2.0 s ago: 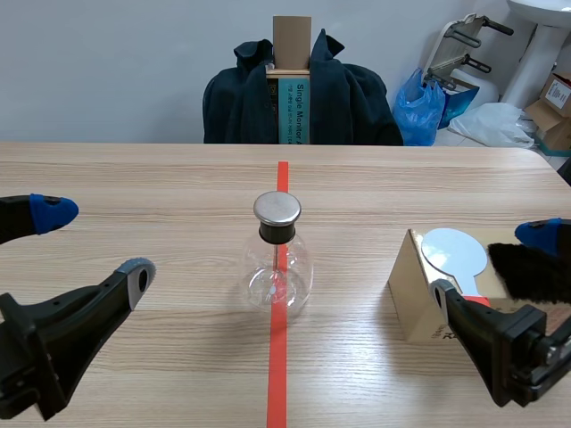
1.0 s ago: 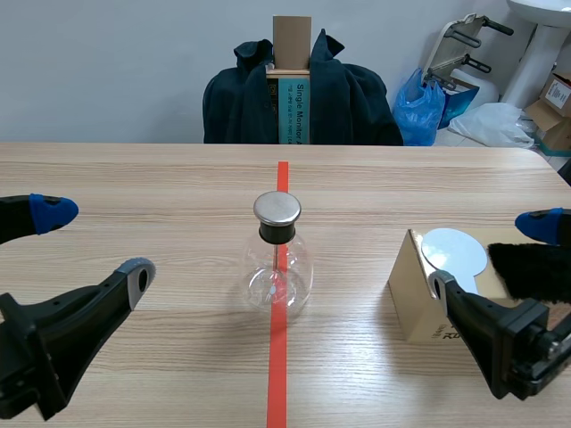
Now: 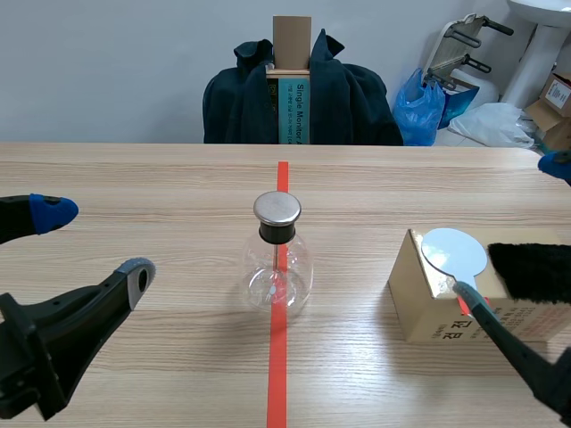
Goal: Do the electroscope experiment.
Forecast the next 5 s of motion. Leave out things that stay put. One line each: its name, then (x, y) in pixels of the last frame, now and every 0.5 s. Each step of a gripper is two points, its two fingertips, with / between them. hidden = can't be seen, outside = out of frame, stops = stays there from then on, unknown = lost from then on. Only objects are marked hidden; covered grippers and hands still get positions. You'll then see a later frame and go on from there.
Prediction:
robot's right gripper: (465, 285)/(546, 167) (477, 341)/(530, 212) (485, 414)/(527, 337) (494, 360)/(533, 294) (466, 358)/(498, 294) (461, 325)/(497, 263) (466, 325)/(502, 263) (462, 326)/(495, 264) (466, 317)/(486, 278) (467, 312)/(481, 284) (472, 302)/(474, 297)

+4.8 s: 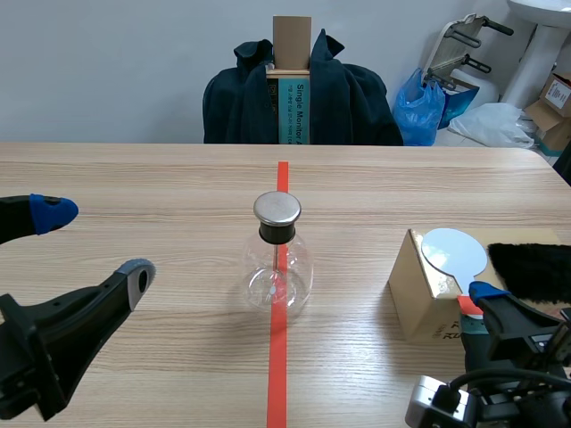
robot's left gripper: (72, 215)/(140, 262) (72, 215)/(140, 262) (72, 215)/(140, 262) (72, 215)/(140, 262) (72, 216)/(140, 264) (105, 244)/(105, 244) (96, 248)/(96, 248) (161, 296)/(161, 296) (193, 279)/(193, 279) (197, 278)/(197, 278) (196, 273)/(196, 273)
robot's right gripper: (468, 309)/(478, 288) (473, 300)/(473, 299) (466, 301)/(466, 300) (494, 263)/(494, 261) (569, 158)/outside outside outside outside outside outside outside

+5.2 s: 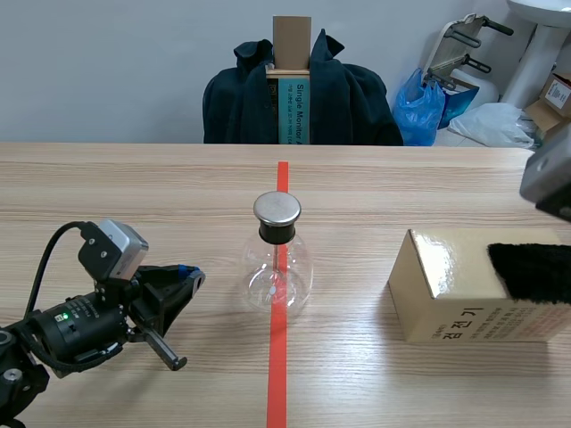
white plastic paddle with red tape: hidden (477, 11) (359, 99) (346, 135) (341, 162) (321, 179) (299, 194) (285, 204) (297, 199) (339, 182) (358, 174)
robot's right gripper: outside (491, 41)/(492, 40) (373, 125)/(373, 124) (358, 172)/(358, 171) (358, 192)/(358, 191) (342, 208)/(342, 207) (318, 224)/(318, 222) (310, 237)/(310, 236) (317, 232)/(317, 231) (364, 206)/(364, 205) (378, 201)/(378, 200)

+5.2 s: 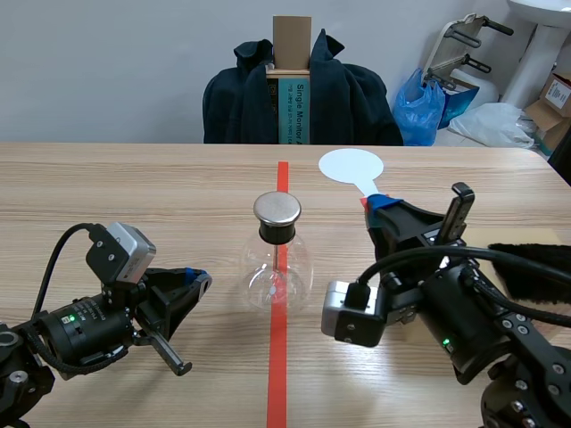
white plastic paddle with red tape: (357, 175) (302, 196) (278, 209) (306, 196) (333, 184) (357, 176) (377, 170) (426, 57) hidden hidden hidden
robot's left gripper: (205, 278)/(205, 278) (205, 278)/(205, 278) (205, 278)/(205, 278) (205, 278)/(205, 278) (205, 278)/(205, 278) (205, 278)/(205, 278) (205, 278)/(205, 278) (205, 278)/(205, 278) (204, 278)/(204, 278) (139, 262)/(139, 262) (27, 260)/(27, 260)
robot's right gripper: (369, 204)/(369, 203) (328, 225)/(328, 224) (309, 239)/(309, 238) (311, 237)/(311, 236) (345, 215)/(346, 214) (381, 201)/(381, 200) (390, 197)/(390, 195) (465, 48)/(466, 46) outside outside outside

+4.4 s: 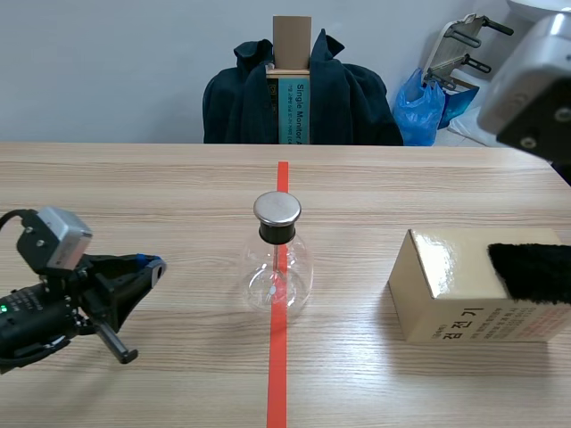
white plastic paddle with red tape: hidden hidden (550, 176) (547, 220) (544, 263) (533, 282) (520, 285) (509, 288) (526, 284) (561, 283) (537, 284)
robot's left gripper: (158, 264)/(158, 264) (44, 255)/(44, 255) outside outside outside outside outside outside/(15, 345) stops
robot's right gripper: outside outside outside outside (565, 307)/(566, 306) (555, 331)/(556, 330) (568, 331)/(569, 330) (537, 337)/(538, 336) (550, 335)/(551, 334) outside outside

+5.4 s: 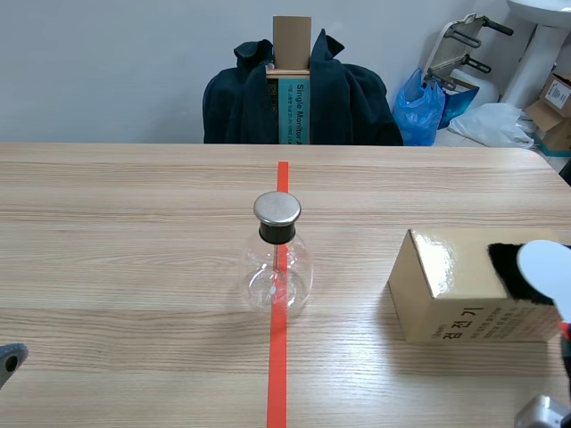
white plastic paddle with red tape: (558, 283) (520, 285) (542, 244) hidden hidden hidden hidden hidden hidden hidden (566, 4)
robot's left gripper: outside/(15, 345) outside/(17, 351) outside/(17, 352) outside/(17, 354) outside/(17, 355) (20, 339)/(20, 339) (122, 302)/(122, 302) (187, 270)/(187, 270) (199, 275)/(199, 275) (210, 277)/(210, 277) (210, 277)/(210, 277)
robot's right gripper: outside (542, 336)/(543, 334) (567, 283)/(568, 282) outside outside outside outside outside outside outside outside

